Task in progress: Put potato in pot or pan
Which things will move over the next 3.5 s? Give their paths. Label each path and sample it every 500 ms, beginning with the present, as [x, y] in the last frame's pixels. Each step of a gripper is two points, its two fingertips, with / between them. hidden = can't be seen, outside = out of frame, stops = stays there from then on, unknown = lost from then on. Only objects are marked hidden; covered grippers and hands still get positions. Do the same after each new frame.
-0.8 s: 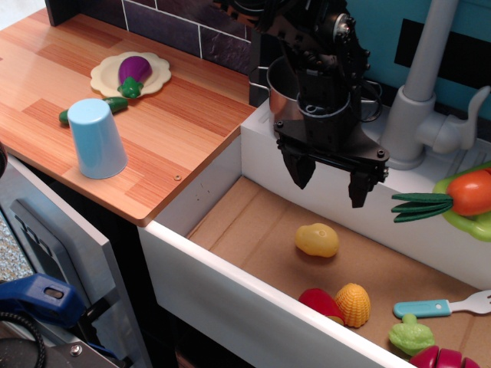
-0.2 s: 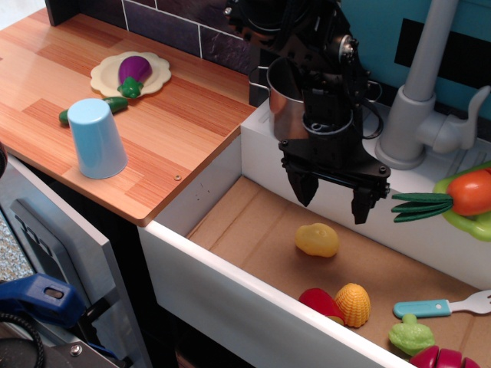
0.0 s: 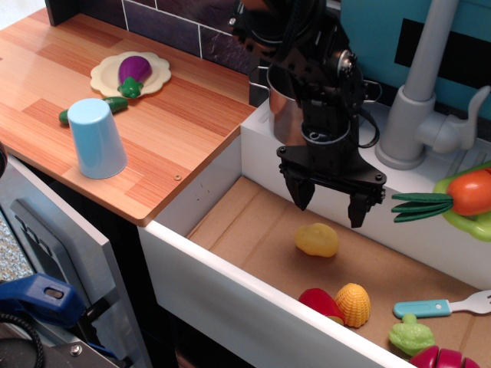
yellow toy potato: [317, 240] [317, 240] [322, 241] [325, 243] [332, 245] [328, 248] [308, 209] [294, 139]
black robot gripper: [302, 210]/[356, 227] [304, 221]/[355, 236] [301, 233]/[351, 248] [301, 239]/[350, 253] [313, 241]/[357, 265] [313, 242]/[349, 263] [293, 202]/[328, 223] [277, 131]/[313, 157]

